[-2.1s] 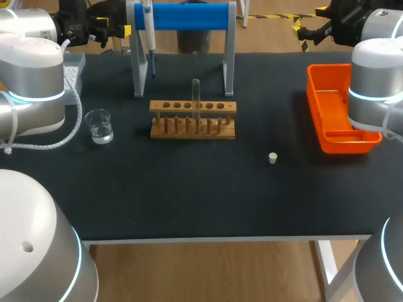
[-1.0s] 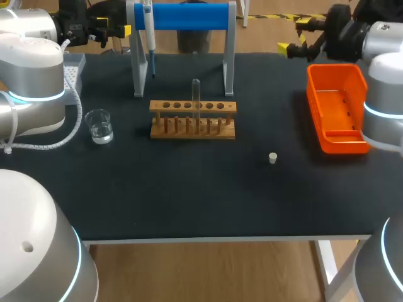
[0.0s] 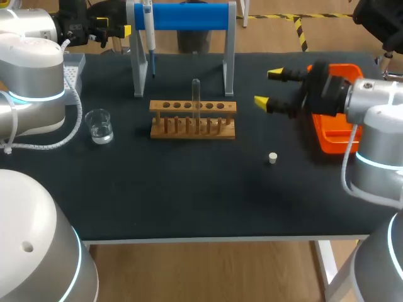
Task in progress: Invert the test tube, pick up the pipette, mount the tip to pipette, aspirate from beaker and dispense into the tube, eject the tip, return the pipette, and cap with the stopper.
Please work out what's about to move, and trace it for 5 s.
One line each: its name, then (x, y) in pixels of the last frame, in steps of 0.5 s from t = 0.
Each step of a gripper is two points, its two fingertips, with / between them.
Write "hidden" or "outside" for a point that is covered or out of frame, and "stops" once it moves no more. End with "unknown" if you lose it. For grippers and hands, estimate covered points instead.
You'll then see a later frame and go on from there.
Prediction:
robot's left gripper: (109, 21)/(129, 27) (109, 21)/(129, 27) (111, 21)/(131, 29) (134, 53)/(154, 67) (142, 80)/(160, 100) (143, 85)/(160, 105) stops
robot's right gripper: (253, 98)/(265, 75) (253, 106)/(265, 82) (252, 106)/(265, 83) (252, 106)/(265, 83) (253, 106)/(265, 83) (253, 106)/(265, 83) (253, 106)/(265, 83) (242, 101)/(248, 76) (229, 92)/(229, 69) (218, 95)/(216, 73) (208, 98)/(205, 77)

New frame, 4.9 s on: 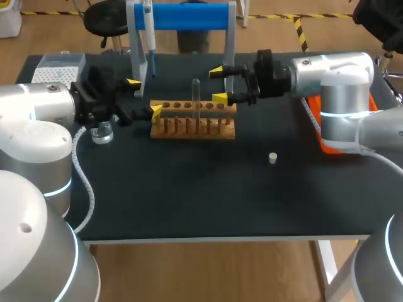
clear glass test tube: (196, 103) (196, 103) (196, 103) (196, 103) (196, 103) (196, 103) (196, 102) (197, 100) (197, 98) (197, 95) (197, 91)
robot's right gripper: (210, 97)/(207, 76) (202, 100)/(199, 79) (194, 102)/(191, 81) (191, 103)/(186, 83) (188, 99)/(185, 85) (186, 96)/(185, 90) (186, 94)/(185, 90) (186, 91)/(185, 87) (187, 89)/(186, 84) (187, 84)/(186, 79) (186, 81)/(186, 76)

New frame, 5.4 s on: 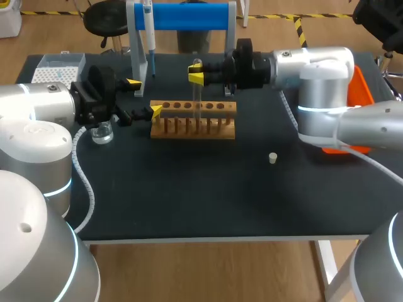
clear glass test tube: (197, 89) (204, 84) (211, 85) (218, 89) (222, 90) (222, 88) (226, 92) (232, 100) stops
robot's right gripper: (186, 76)/(186, 72) (191, 70)/(191, 65) (202, 69)/(202, 64) (208, 75)/(208, 70) (211, 75)/(210, 70) (210, 65)/(210, 63) (214, 66)/(214, 68) (218, 73)/(218, 78) stops

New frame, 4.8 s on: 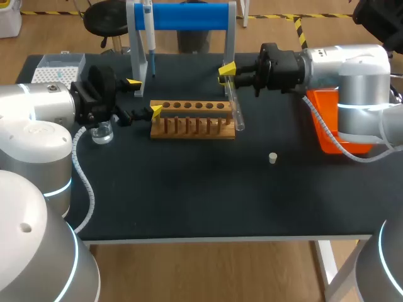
robot's left gripper: (142, 86)/(160, 106) (142, 86)/(160, 106) (142, 86)/(160, 106) (143, 71)/(159, 100) (147, 73)/(158, 108) (158, 81)/(165, 114) (182, 87)/(181, 112) (198, 91)/(197, 115) (215, 94)/(213, 120) (232, 92)/(228, 119) (242, 91)/(236, 118)

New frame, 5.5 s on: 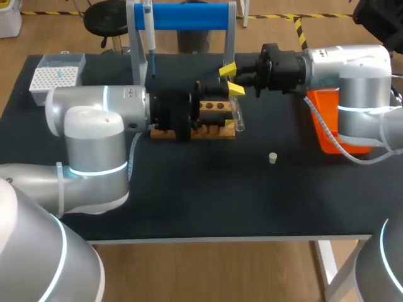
robot's left gripper: (245, 95)/(241, 117) (247, 100)/(245, 113) (247, 104)/(246, 110) stops
robot's right gripper: (217, 73)/(217, 79) (217, 73)/(217, 79) (217, 72)/(217, 78) (218, 66)/(216, 86) (218, 64)/(216, 89) (247, 81)/(248, 92) (254, 95)/(258, 89) (251, 110)/(258, 88) (247, 114)/(253, 91) (236, 115)/(245, 93) (229, 122)/(239, 99)

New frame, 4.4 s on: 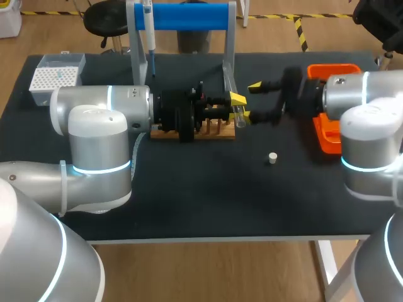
clear glass test tube: (234, 96) (234, 96) (231, 96) (225, 97) (219, 98) (215, 88) (212, 81) (208, 77) (206, 74) stops
robot's left gripper: (247, 104)/(246, 110) (247, 104)/(246, 110) (247, 104)/(246, 110) (236, 103)/(236, 110) (228, 95)/(229, 103) (226, 74)/(227, 81) (222, 65)/(224, 71) (216, 61)/(218, 66) stops
robot's right gripper: (237, 113)/(246, 91) (230, 121)/(240, 98) (226, 124)/(235, 100) (227, 124)/(235, 100) (227, 124)/(235, 100) (227, 123)/(235, 100) (227, 123)/(236, 100) (227, 123)/(236, 100) (227, 123)/(236, 100) (227, 124)/(235, 100) (222, 126)/(232, 103)

